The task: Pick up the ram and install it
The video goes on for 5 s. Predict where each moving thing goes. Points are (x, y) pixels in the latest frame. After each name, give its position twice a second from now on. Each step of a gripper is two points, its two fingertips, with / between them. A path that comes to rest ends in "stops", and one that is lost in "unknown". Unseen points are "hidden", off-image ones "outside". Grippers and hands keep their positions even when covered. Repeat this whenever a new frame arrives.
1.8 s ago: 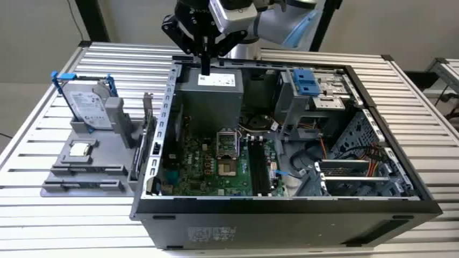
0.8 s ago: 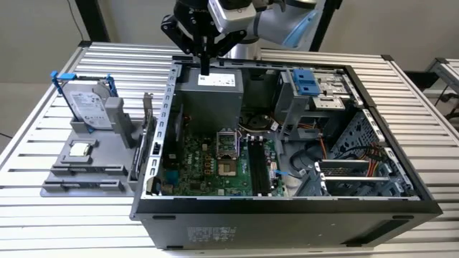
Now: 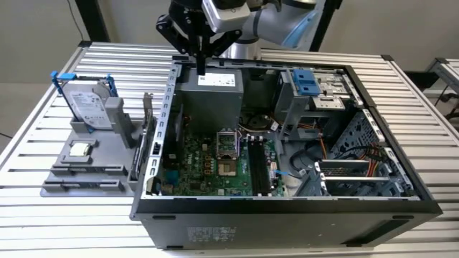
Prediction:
gripper: (202, 72)/(202, 72) (198, 72)/(198, 72) (194, 72)/(194, 72) (189, 72)/(189, 72) (184, 72)/(184, 72) (177, 71)/(177, 71) (172, 71)/(172, 71) (167, 71)/(167, 71) (163, 71)/(163, 71) (158, 71)/(158, 71) (153, 71)/(153, 71)

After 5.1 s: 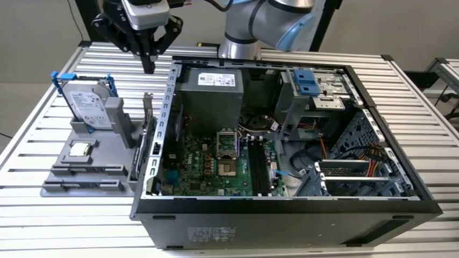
gripper: (152, 70)/(152, 70) (146, 70)/(146, 70) (140, 70)/(140, 70) (135, 70)/(135, 70) (129, 70)/(129, 70) (123, 69)/(123, 69) (117, 69)/(117, 69) (112, 69)/(112, 69) (105, 69)/(105, 69) (99, 69)/(99, 69) (94, 68)/(94, 68)

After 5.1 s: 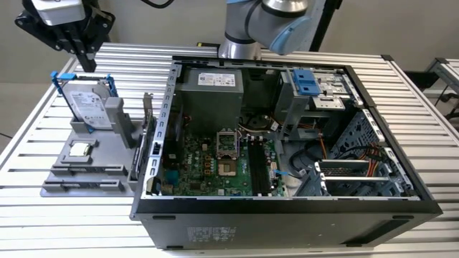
gripper: (92, 68)/(92, 68) (85, 68)/(85, 68) (78, 68)/(78, 68) (72, 68)/(72, 68) (72, 68)/(72, 68) (70, 70)/(70, 70) (68, 72)/(68, 72) (65, 75)/(65, 75) (62, 80)/(62, 80) (59, 85)/(59, 85) (55, 90)/(55, 90)

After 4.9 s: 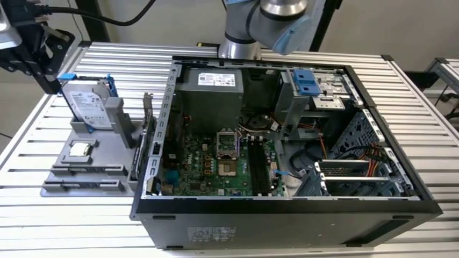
gripper: (56, 89)/(56, 89) (52, 94)/(52, 94) (48, 98)/(48, 98) (45, 102)/(45, 102) (43, 104)/(43, 104) stops

